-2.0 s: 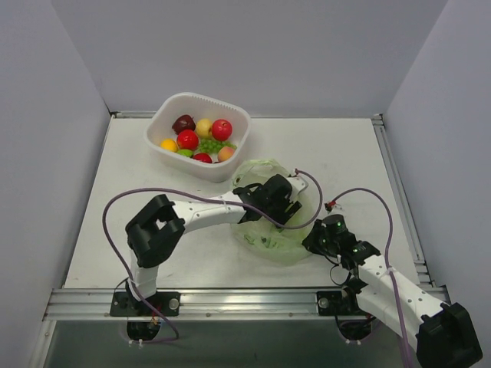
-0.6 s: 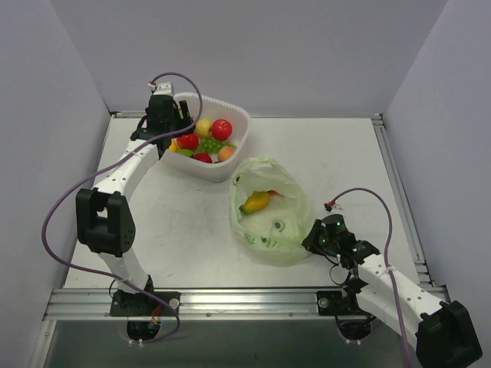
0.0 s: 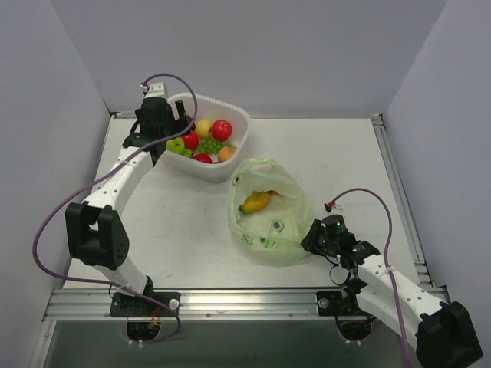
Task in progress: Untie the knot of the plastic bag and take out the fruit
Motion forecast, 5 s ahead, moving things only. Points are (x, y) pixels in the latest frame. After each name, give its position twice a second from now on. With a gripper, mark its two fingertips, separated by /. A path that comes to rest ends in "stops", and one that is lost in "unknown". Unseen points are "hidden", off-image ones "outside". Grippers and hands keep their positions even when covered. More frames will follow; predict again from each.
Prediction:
yellow-orange mango: (255, 202) (255, 202) hidden hidden hidden (224, 130) (213, 134) (202, 136) stops
robot's left gripper: (161, 129)/(186, 125) (225, 170)/(250, 184) (256, 204)/(273, 224) (248, 192)/(263, 210) (258, 204)/(270, 219) (243, 162)/(263, 175) (184, 119)/(208, 121) (181, 131)/(207, 133) (178, 172)/(203, 177) stops
robot's right gripper: (301, 243)/(306, 244) (301, 243)/(306, 244) (301, 242)/(306, 244) (301, 243)/(306, 244) (301, 243)/(306, 244) (301, 243)/(306, 244) (301, 243)/(306, 244) (292, 239)/(313, 243) (287, 200)/(314, 193) (263, 179)/(286, 168) (273, 176)/(275, 175)

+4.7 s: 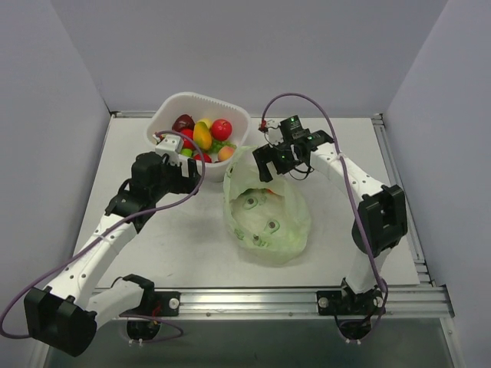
light green plastic bag: (265, 209) (272, 212) (286, 211) (293, 214) (295, 218) (291, 219) (288, 219) stops
red-orange round fruit: (272, 189) (280, 189) (296, 228) (296, 232) (293, 235) (289, 232) (284, 235) (285, 237) (285, 237) (271, 198) (233, 142)
robot's left gripper: (176, 172)/(201, 177) (177, 171)/(201, 177) (194, 177)/(216, 185) (255, 208)/(275, 226) (285, 214)/(306, 231) (282, 220)/(303, 234) (273, 214)/(296, 225) (275, 218)/(297, 227) (280, 226)/(300, 235) (275, 199)/(297, 210) (206, 134)/(230, 135)
robot's right gripper: (261, 181)/(282, 169) (280, 176)/(282, 175) (292, 177)/(294, 176) (302, 187)/(305, 187) (309, 201)/(312, 201) (304, 200)/(307, 201) stops

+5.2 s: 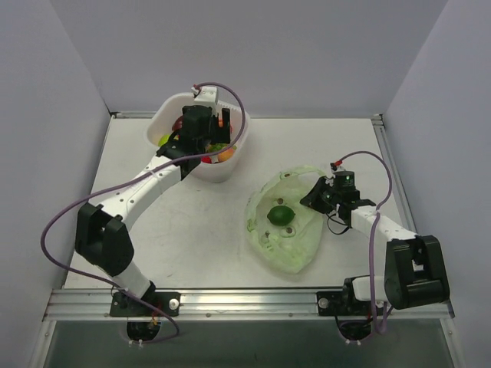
red-orange round fruit: (216, 124) (213, 144) (212, 151) stops
dark green avocado: (281, 215) (281, 215) (281, 215) hidden hidden hidden hidden hidden (189, 149) stops
robot's left gripper: (204, 126)/(228, 128) (211, 130)/(236, 135) (267, 184)/(283, 206) (272, 208)/(280, 230) (278, 213)/(284, 229) (240, 159)/(256, 169) (176, 135)/(202, 135) (159, 143)/(188, 142) (120, 196)/(150, 191) (100, 212)/(129, 202) (98, 214)/(127, 203)
robot's right gripper: (301, 201)/(304, 202) (302, 201)/(305, 202) (302, 201)/(305, 202) (302, 201)/(305, 202) (302, 201)/(305, 202) (302, 201)/(305, 202) (302, 201)/(305, 202) (296, 203)/(299, 204) (291, 184)/(317, 188) (349, 192)/(382, 198) (365, 211)/(399, 220)

